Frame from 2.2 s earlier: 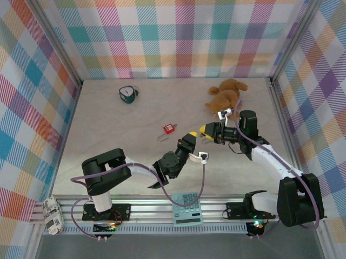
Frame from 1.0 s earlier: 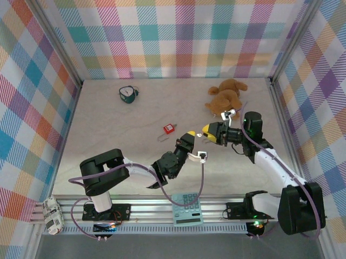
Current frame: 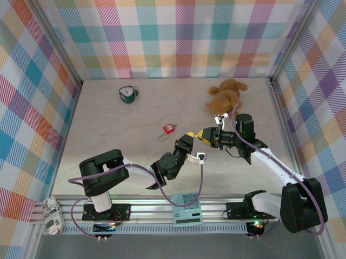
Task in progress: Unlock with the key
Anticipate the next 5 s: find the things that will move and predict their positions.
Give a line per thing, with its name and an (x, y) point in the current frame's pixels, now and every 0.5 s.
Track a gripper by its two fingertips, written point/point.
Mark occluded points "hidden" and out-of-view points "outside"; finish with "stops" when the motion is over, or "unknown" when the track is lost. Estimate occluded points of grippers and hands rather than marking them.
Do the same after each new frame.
brass padlock: hidden hidden (210, 140) (210, 140) (210, 140) hidden hidden hidden hidden hidden (174, 163)
small silver key: (197, 136) (198, 137) (199, 136) (205, 137) (215, 140) (223, 143) (227, 144) (227, 144) (227, 144) (225, 144) (224, 143)
robot's left gripper: (193, 134)/(193, 134) (194, 134)/(194, 134) (193, 133)/(193, 135) (187, 128)/(189, 137) (183, 122)/(191, 134) (207, 126)/(213, 137) (212, 132)/(217, 140) (213, 136)/(216, 140) (210, 138)/(212, 142) (192, 149)/(194, 152) (176, 158)/(180, 164)
robot's right gripper: (198, 135)/(199, 137) (198, 135)/(198, 136) (199, 135)/(199, 135) (206, 132)/(206, 132) (215, 139)/(215, 139) (226, 141)/(226, 141) (230, 143)/(230, 143) (229, 143)/(230, 144) (229, 143)/(229, 143) (227, 142)/(228, 142) (226, 140)/(226, 140)

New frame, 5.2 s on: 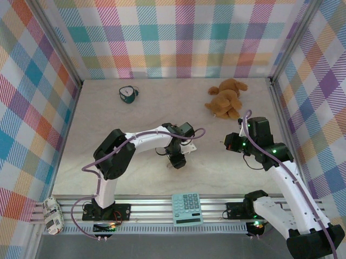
brass padlock: (174, 163) (174, 163) (172, 162) hidden hidden hidden hidden hidden hidden hidden (192, 158)
small silver key: (223, 142) (223, 141) (221, 142) (211, 141) (201, 146) (196, 152) hidden hidden hidden hidden hidden
robot's left gripper: (175, 158)/(179, 165) (174, 159)/(178, 166) (174, 160)/(176, 164) (174, 151)/(177, 155) (183, 154)/(185, 159) (185, 156)/(186, 160) (185, 159)/(186, 163) (185, 159)/(186, 163) (184, 159)/(185, 163) (184, 159)/(185, 163) (184, 155)/(186, 158)
robot's right gripper: (225, 140)/(225, 140) (225, 140)/(225, 140) (224, 140)/(224, 140) (214, 139)/(214, 139) (202, 145)/(202, 145) (197, 150)/(198, 150) (195, 152)/(195, 152) (194, 154)/(194, 154) stops

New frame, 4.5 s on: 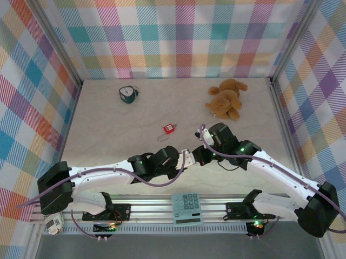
brass padlock: hidden (191, 159) (205, 146) (205, 146) (205, 146) hidden hidden hidden hidden hidden hidden
robot's left gripper: (184, 159)/(185, 163) (184, 155)/(186, 158) (182, 137)/(190, 146) (198, 133)/(204, 137) (205, 141)/(209, 144) (200, 146)/(202, 148) (197, 145)/(202, 149) (200, 149)/(204, 152) (200, 151)/(203, 154) (202, 153)/(202, 153) (203, 154)/(203, 154)
robot's right gripper: (192, 155)/(192, 155) (194, 156)/(194, 156) (206, 148)/(206, 148) (226, 145)/(226, 145) (232, 146)/(232, 146) (233, 148)/(233, 148) (232, 148)/(232, 148) (233, 148)/(234, 148) (234, 148)/(234, 148) (234, 148)/(234, 148) (235, 146)/(236, 146)

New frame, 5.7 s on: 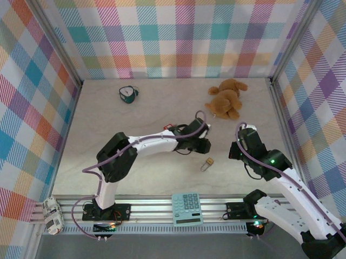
brass padlock: (208, 164) hidden hidden hidden hidden hidden (202, 142) (204, 139) (201, 139) (198, 140) (198, 145)
robot's left gripper: (205, 148)/(208, 149) (204, 161)/(211, 167) (207, 160)/(208, 162) (201, 160)/(201, 160) (200, 155)/(200, 155) (199, 145)/(199, 145) (201, 140)/(201, 140) (202, 139)/(202, 139) (200, 138)/(200, 138) (196, 139)/(196, 138) (189, 141)/(189, 138)

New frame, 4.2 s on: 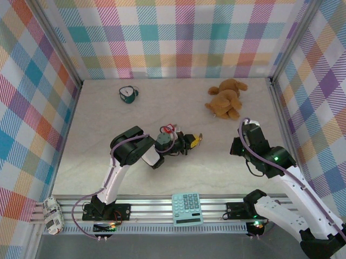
brass padlock: (200, 139) (197, 140) (199, 148) hidden hidden hidden hidden hidden hidden hidden hidden
robot's left gripper: (198, 139)/(198, 139) (195, 139)/(195, 137) (190, 141)/(190, 138) (201, 132)/(208, 131) (191, 146)/(198, 147) (191, 146)/(191, 146) (174, 137)/(174, 137) (165, 134)/(165, 134) (169, 143)/(170, 144) (174, 151)/(176, 155) (162, 146)/(170, 152)
robot's right gripper: (238, 141)/(238, 141) (238, 141)/(239, 141) (239, 142)/(240, 142) (241, 140)/(241, 141) (239, 139)/(239, 139) (238, 139)/(238, 139) (235, 139)/(235, 139) (232, 137)/(233, 137) stops

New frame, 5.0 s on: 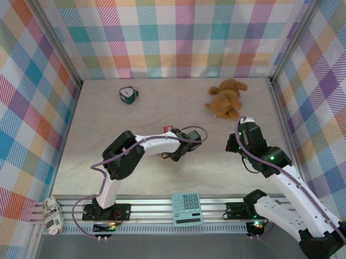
brass padlock: hidden (162, 151) (163, 151) (165, 152) (177, 154) (185, 153) (184, 149) (184, 147) (183, 141) (184, 136) (184, 135)
small silver key: hidden hidden hidden hidden hidden (212, 153) (207, 157) (208, 161) stops
robot's left gripper: (162, 146)/(170, 152) (162, 146)/(170, 152) (162, 147)/(169, 151) (165, 149)/(169, 151) (179, 153)/(184, 154) (186, 153)/(190, 152) (183, 147)/(187, 147) (184, 144)/(187, 143) (182, 138)/(186, 137) (183, 134)/(186, 133) (183, 135)/(186, 133)
robot's right gripper: (232, 137)/(233, 137) (233, 137)/(233, 137) (232, 137)/(233, 137) (232, 137)/(233, 137) (230, 138)/(230, 138) (215, 148)/(216, 148) (208, 153)/(209, 153) (209, 155)/(213, 156) (193, 144)/(198, 144) (186, 147)/(191, 146) (184, 142)/(185, 142)

